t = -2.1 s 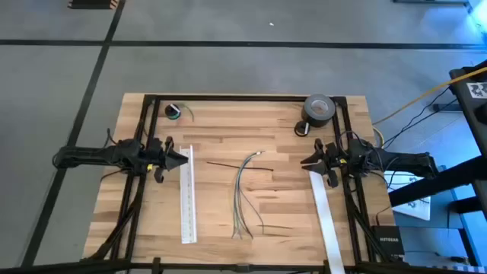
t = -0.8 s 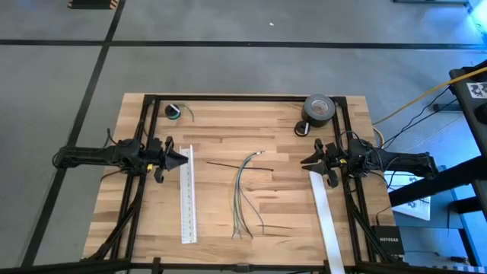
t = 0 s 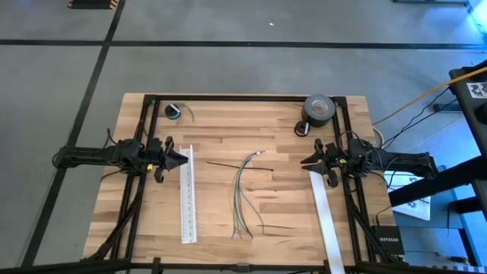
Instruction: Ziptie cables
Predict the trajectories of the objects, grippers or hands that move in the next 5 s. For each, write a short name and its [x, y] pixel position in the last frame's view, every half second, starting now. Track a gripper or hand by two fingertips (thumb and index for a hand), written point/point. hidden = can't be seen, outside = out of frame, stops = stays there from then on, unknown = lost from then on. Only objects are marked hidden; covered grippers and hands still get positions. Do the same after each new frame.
robot's left gripper: [189, 161]/[188, 162] [189, 161]/[188, 162] [189, 161]/[188, 162] [189, 160]/[188, 162] [190, 158]/[189, 159] [203, 167]/[203, 167] [213, 174]/[213, 174] [222, 186]/[226, 187] [223, 183]/[228, 183] [219, 172]/[225, 170] [215, 163]/[221, 162]
robot's right gripper: [302, 168]/[301, 165] [302, 168]/[301, 165] [302, 168]/[301, 165] [302, 163]/[301, 160] [302, 143]/[302, 141] [301, 147]/[301, 144] [301, 150]/[301, 147] [300, 154]/[300, 151] [299, 159]/[299, 151] stops

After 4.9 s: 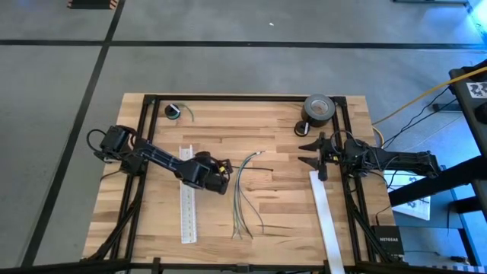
robot's right gripper: [298, 158]/[299, 150] [298, 158]/[299, 149] [297, 168]/[296, 161] [286, 185]/[286, 177] [264, 187]/[270, 184] [262, 167]/[268, 167] [260, 170]/[265, 169] [272, 176]/[279, 173] [261, 180]/[266, 182] [259, 179]/[264, 180] [262, 172]/[268, 173]

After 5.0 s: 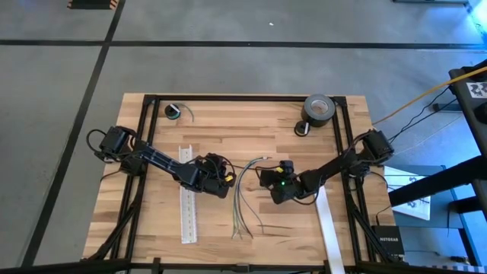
black zip tie: [244, 167] [244, 167] [244, 169] [244, 172] [244, 171] [244, 172] [244, 179] [243, 184] [237, 185] stops
robot's left gripper: [227, 163]/[227, 163] [227, 163]/[227, 163] [227, 163]/[227, 163] [230, 165]/[230, 165] [233, 160]/[233, 160] [236, 163]/[236, 163] [236, 167]/[236, 167] [236, 168]/[236, 168] [236, 167]/[236, 167] [235, 166]/[235, 166] [233, 170]/[233, 170]
robot's right gripper: [262, 172]/[268, 173] [264, 166]/[269, 167] [267, 164]/[268, 164] [260, 167]/[260, 167] [257, 169]/[257, 169] [259, 173]/[259, 173] [252, 170]/[252, 170] [250, 168]/[250, 168] [249, 166]/[249, 166] [248, 165]/[248, 165] [246, 163]/[246, 163]

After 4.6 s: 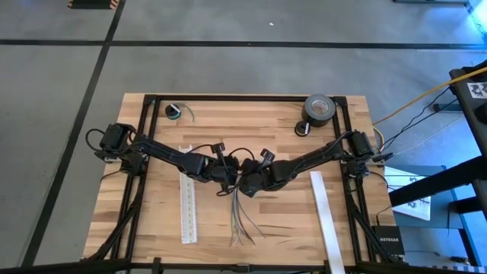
robot's left gripper: [234, 166]/[234, 166] [233, 170]/[233, 170] [232, 170]/[232, 170] [232, 169]/[232, 169] [233, 169]/[233, 169] [233, 169]/[233, 169] [231, 168]/[231, 168] [230, 173]/[230, 173] stops
robot's right gripper: [248, 164]/[248, 164] [247, 164]/[247, 164] [246, 171]/[246, 171] [244, 176]/[244, 176] [243, 177]/[243, 177] [243, 177]/[243, 177] [247, 176]/[247, 176] [245, 174]/[245, 174] stops

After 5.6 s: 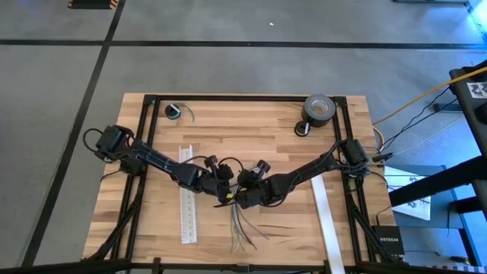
human hand on the left: outside outside outside outside outside outside outside outside outside [218, 37]/[226, 39] [167, 45]/[175, 48]

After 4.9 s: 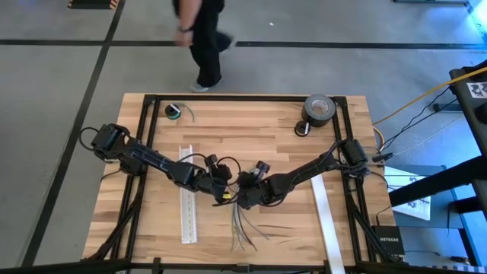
black zip tie: [236, 195] [238, 196] [241, 200] [240, 202] [240, 203] [240, 203] [240, 204] [239, 200] stops
human hand on the left: [177, 43]/[183, 46] [129, 53]/[139, 53] [45, 46]/[56, 49] outside outside [11, 70]/[21, 70] [10, 114]/[20, 113] outside outside outside outside
robot's left gripper: [231, 175]/[231, 175] [232, 176]/[232, 176] [232, 176]/[232, 176] [232, 177]/[232, 177] [233, 177]/[233, 177] [233, 177]/[233, 177] [233, 177]/[233, 177] [235, 181]/[235, 181] [238, 182]/[238, 182] [242, 185]/[242, 185] [243, 184]/[243, 184]
robot's right gripper: [243, 178]/[243, 178] [243, 182]/[246, 176] [264, 173]/[268, 164] [264, 205]/[262, 196] [253, 215]/[249, 207] [248, 215]/[246, 211] [246, 214]/[246, 214] [242, 204]/[242, 204] [239, 199]/[239, 199] stops

